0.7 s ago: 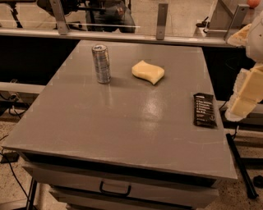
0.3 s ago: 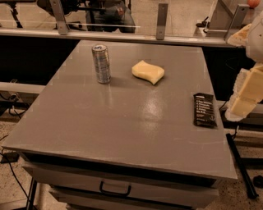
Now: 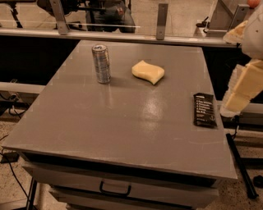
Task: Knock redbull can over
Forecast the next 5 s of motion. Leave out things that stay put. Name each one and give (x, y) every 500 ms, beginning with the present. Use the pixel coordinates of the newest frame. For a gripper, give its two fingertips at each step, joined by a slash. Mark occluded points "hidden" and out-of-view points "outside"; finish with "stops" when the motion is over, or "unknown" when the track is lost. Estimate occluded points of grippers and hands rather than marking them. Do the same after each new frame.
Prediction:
robot gripper: (226, 114)/(224, 38) (172, 92)/(172, 34) (144, 82)/(147, 32) (129, 78)/(135, 32) (114, 74)/(123, 32) (109, 74)/(120, 35) (104, 75)/(118, 38) (101, 77)/(114, 40) (98, 77)/(110, 44) (96, 72)/(104, 50) (97, 66)/(102, 54)

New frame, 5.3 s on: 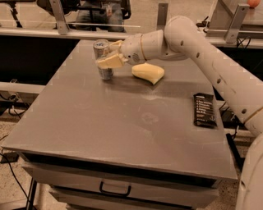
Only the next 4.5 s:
silver Red Bull can: (104, 60) (103, 58) (106, 63) (111, 71) (116, 78) (121, 83) (128, 87) (136, 92) (143, 98) (144, 98)
robot gripper: (98, 64)/(102, 53) (98, 63)/(102, 52) (102, 69)/(105, 57) (106, 77)/(109, 65) (111, 84)/(113, 72) (116, 89)/(118, 76) (122, 93)/(125, 80) (128, 99)/(131, 86) (134, 103)/(136, 91) (137, 104)/(139, 92)

